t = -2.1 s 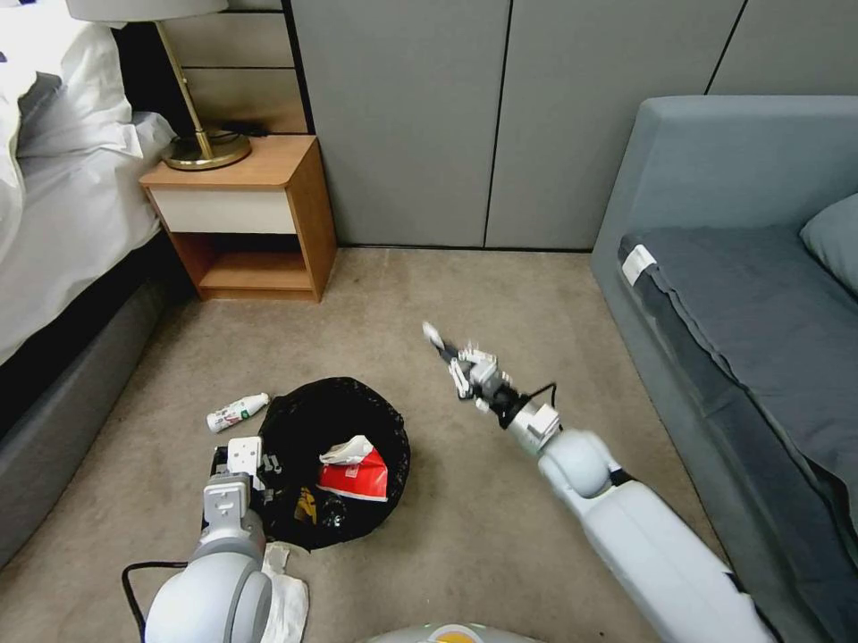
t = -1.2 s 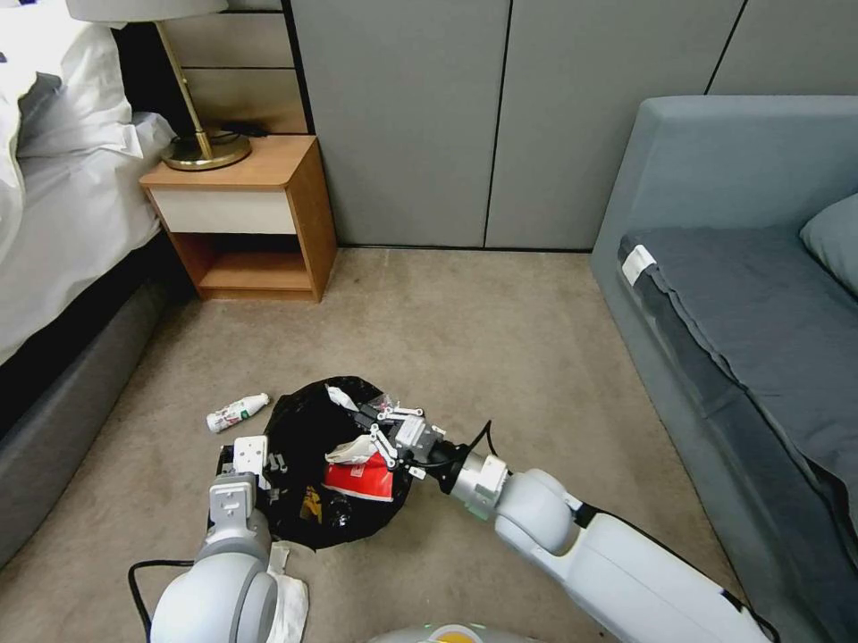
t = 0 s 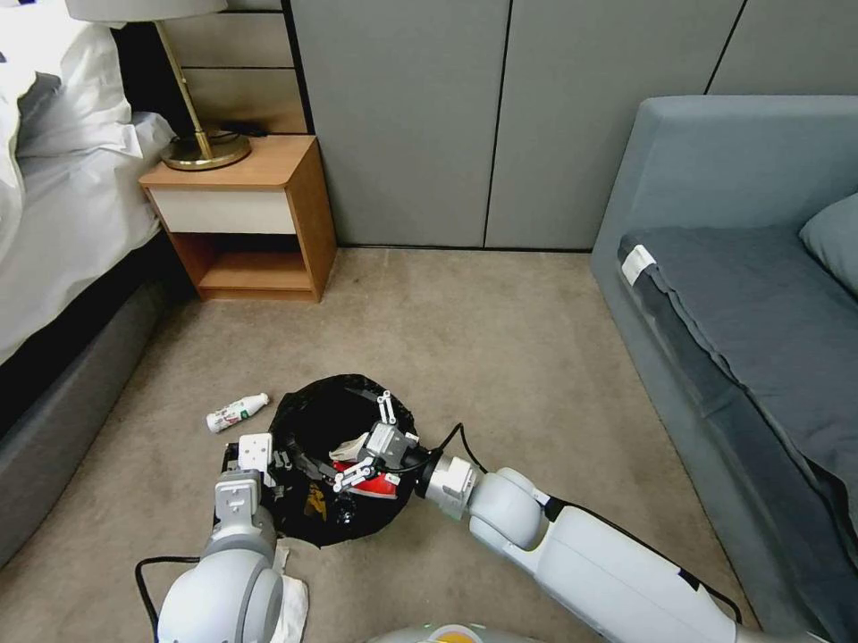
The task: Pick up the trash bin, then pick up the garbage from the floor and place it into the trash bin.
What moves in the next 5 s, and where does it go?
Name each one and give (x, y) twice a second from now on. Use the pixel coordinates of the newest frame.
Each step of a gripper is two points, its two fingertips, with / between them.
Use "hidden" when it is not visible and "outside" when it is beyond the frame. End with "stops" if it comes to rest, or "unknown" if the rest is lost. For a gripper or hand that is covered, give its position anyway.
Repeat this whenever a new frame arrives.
gold and silver snack wrapper: hidden hidden hidden hidden (417, 473) (457, 477) (507, 483) (517, 484) stops
large white tissue: (277, 599) (277, 599) (278, 599) (286, 593) (307, 570) (349, 548) (396, 527) (405, 522) stops
small white plastic bottle: (237, 413) (237, 413) (238, 412) (253, 406) (305, 384) (365, 372) (428, 362) (441, 360) stops
robot's left gripper: (271, 436)/(272, 436) (263, 441)/(263, 441) (256, 440)/(257, 439) (255, 437)/(256, 436) (254, 433)/(255, 433) (253, 431)/(253, 431) (255, 431)/(256, 431) stops
robot's right gripper: (343, 392)/(306, 454) (418, 279)/(361, 333) (568, 318)/(501, 341) (570, 331)/(504, 351) (570, 329)/(504, 350) (565, 326)/(500, 348) (561, 327)/(497, 350) (554, 357)/(499, 381) (541, 428)/(496, 448) (533, 457)/(493, 476) (512, 464)/(473, 482)

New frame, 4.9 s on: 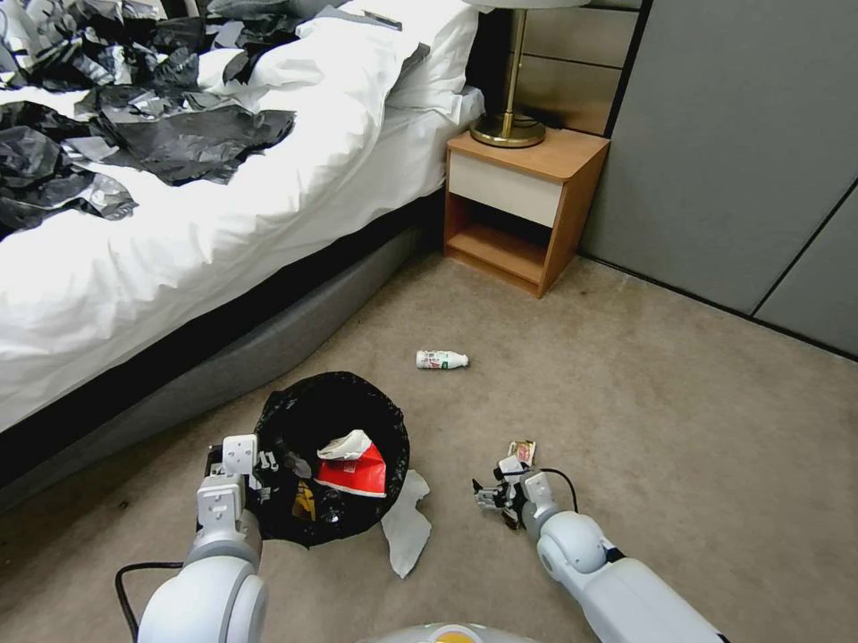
gold and silver snack wrapper: (517, 484) (520, 485) (532, 476) (528, 453) (441, 356) (365, 371) (348, 417) (330, 457) (324, 474) (320, 478) (312, 478)
robot's left gripper: (258, 436)/(259, 436) (257, 436)/(258, 436) (259, 436)/(260, 436) (259, 435)/(260, 435) (265, 437)/(266, 437) (275, 440)/(276, 440) (273, 439)/(274, 439) (273, 436)/(274, 436) (274, 436)/(275, 436) (268, 438)/(269, 438) (258, 437)/(259, 437)
robot's right gripper: (514, 462)/(474, 481) (516, 472)/(487, 485) (532, 483)/(525, 486) (525, 472)/(525, 472) (447, 375)/(447, 375) (363, 413)/(363, 413) (352, 451)/(352, 451) (356, 463)/(346, 479) (368, 452)/(339, 508) (402, 350)/(354, 415) (544, 318)/(479, 361)

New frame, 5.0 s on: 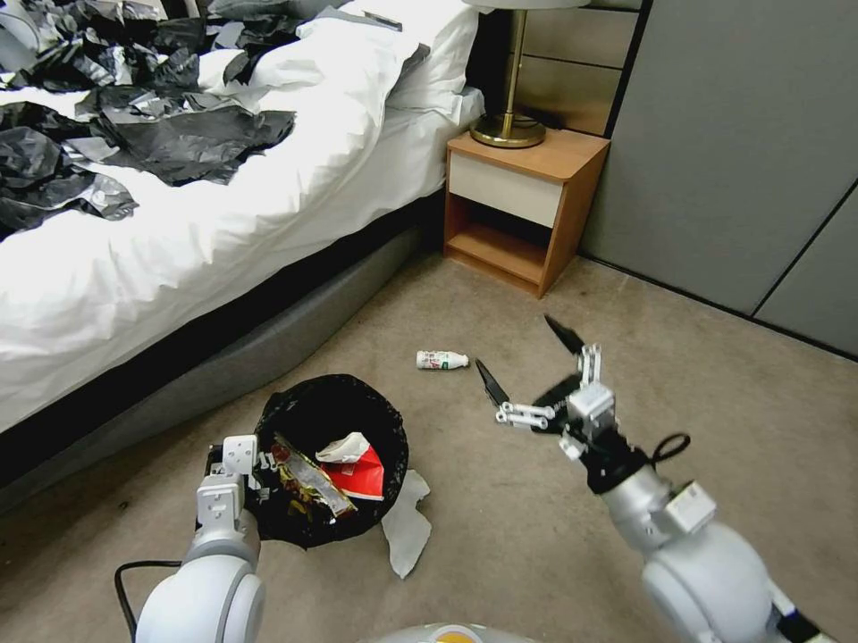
large white tissue: (405, 522) (405, 522) (429, 521) (453, 521) (472, 520) (472, 520) (472, 520) (472, 521) (471, 519) (477, 512) (466, 482)
small white plastic bottle: (441, 360) (441, 360) (474, 364) (507, 368) (534, 371) stops
robot's right gripper: (544, 318)/(479, 361) (542, 377)/(483, 410) (545, 372)/(486, 403) (529, 384)/(475, 416) (513, 458)/(470, 485) (519, 480)/(481, 506) (490, 484)/(456, 516) (478, 493)/(446, 525) (479, 499)/(460, 518) (475, 500)/(474, 502) (465, 461)/(465, 461)

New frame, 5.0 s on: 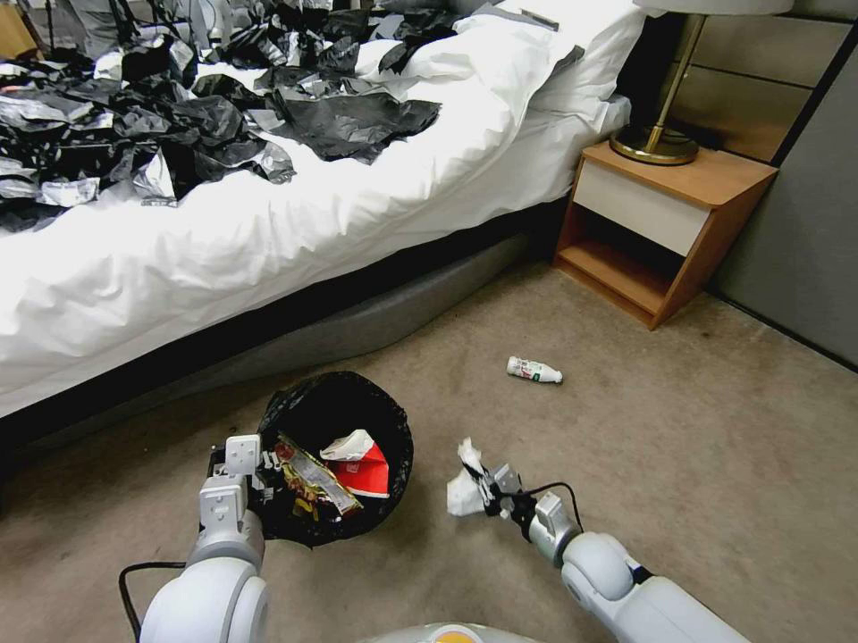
large white tissue: (466, 482) (426, 374) (378, 397) (362, 426) (353, 453) (354, 478) (355, 477) (350, 478) (349, 476) stops
small white plastic bottle: (534, 371) (534, 371) (534, 371) (534, 371) (534, 371) (534, 371) (534, 371) (534, 371) (517, 368) (500, 365) (484, 366)
robot's right gripper: (465, 461)/(465, 461) (426, 353)/(425, 353) (373, 368)/(373, 368) (352, 410)/(352, 411) (347, 416)/(331, 445) (351, 399)/(317, 462) (354, 380)/(317, 447) (508, 314)/(449, 361) (537, 350)/(476, 380) (545, 347)/(483, 373) (547, 345)/(485, 372)

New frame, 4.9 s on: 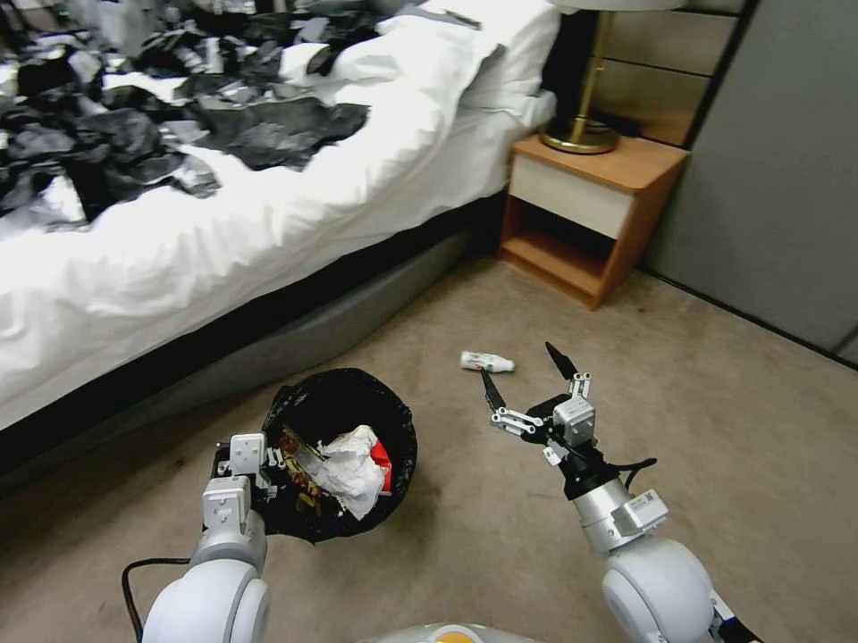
small white plastic bottle: (487, 363) (474, 376) (461, 389) (453, 405) (454, 425) (455, 445) (456, 453) stops
robot's right gripper: (546, 346)/(484, 372) (547, 347)/(485, 373) (548, 347)/(487, 373) (549, 345)/(487, 372) (544, 343)/(484, 372) (541, 349)/(489, 390) (497, 393)/(473, 444) (481, 432)/(467, 482) (470, 433)/(456, 481) (458, 425)/(444, 470) (462, 438)/(450, 478)

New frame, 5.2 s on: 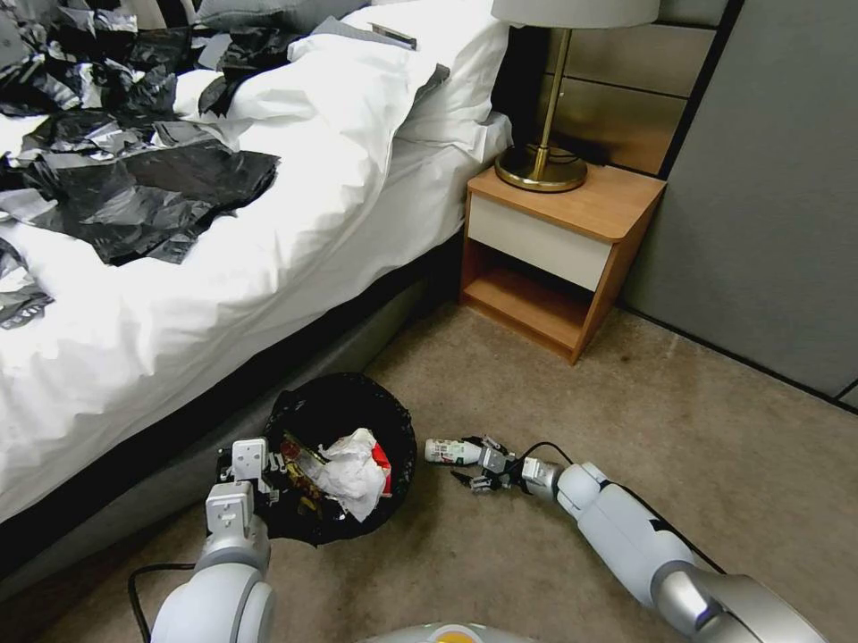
small white plastic bottle: (456, 453) (455, 452) (458, 432) (487, 351) (428, 330) (384, 383) (366, 437) (393, 443) (393, 450) stops
robot's right gripper: (464, 440)/(453, 474) (464, 444)/(458, 461) (466, 430)/(458, 445) (502, 350)/(488, 364) (454, 314)/(436, 331) (368, 408)/(353, 431) (377, 423)/(353, 460) (387, 411)/(350, 469) (385, 375)/(344, 433) (501, 261)/(436, 306) (559, 337)/(498, 369)

